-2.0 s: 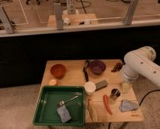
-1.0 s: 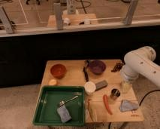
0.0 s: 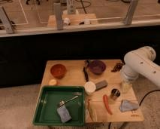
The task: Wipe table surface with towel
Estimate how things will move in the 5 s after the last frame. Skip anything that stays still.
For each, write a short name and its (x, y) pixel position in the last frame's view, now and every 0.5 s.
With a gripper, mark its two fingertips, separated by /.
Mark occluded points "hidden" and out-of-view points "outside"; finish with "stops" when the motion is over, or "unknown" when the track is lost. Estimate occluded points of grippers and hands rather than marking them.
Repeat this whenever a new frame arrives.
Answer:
blue-gray towel: (128, 106) (128, 106) (128, 106) (128, 106) (128, 106) (128, 106) (128, 106) (127, 105) (126, 105) (125, 104) (124, 106)
robot's right gripper: (123, 93)/(119, 75) (128, 95)/(126, 76) (135, 105)/(135, 86) (136, 108)/(134, 89) (135, 109)/(134, 90) (133, 111)/(129, 92) (132, 112)/(128, 94) (132, 112)/(127, 95) (130, 111)/(127, 97) (129, 105)/(128, 102) (128, 104)/(128, 102)

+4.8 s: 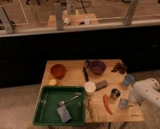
blue-gray towel: (124, 103) (123, 109) (122, 114) (124, 112) (127, 109) (125, 109) (121, 112) (126, 115) (132, 114) (128, 110) (119, 109)
robot's right gripper: (128, 104)/(128, 102) (127, 105)/(127, 103) (126, 115)/(125, 113) (131, 117)/(131, 115) (134, 112)/(134, 110) (128, 107)/(128, 105) (121, 109)/(121, 107) (129, 115)/(129, 113) (141, 118)/(141, 115) (135, 110)/(135, 108) (122, 107)/(121, 105)

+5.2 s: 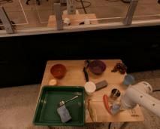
blue-gray towel: (116, 109) (122, 112) (128, 114) (126, 112) (118, 105) (123, 112) (127, 118) (128, 114) (123, 108) (118, 107) (121, 112)
robot's right gripper: (120, 108)/(119, 106) (125, 118)/(124, 116) (134, 118)/(133, 115) (131, 111)/(131, 109) (124, 105)/(123, 103) (122, 110)/(121, 108) (131, 117)/(130, 114) (137, 115)/(136, 113) (129, 107)/(128, 105) (122, 105)/(122, 103) (125, 111)/(125, 109)

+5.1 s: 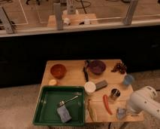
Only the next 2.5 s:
blue-gray towel: (122, 113) (128, 114) (127, 107) (119, 103) (120, 110) (129, 116)
robot's right gripper: (126, 112)/(125, 110) (132, 113)/(131, 111) (132, 108)/(131, 106) (124, 103)/(123, 101) (123, 108)/(123, 106) (133, 116)/(133, 114)

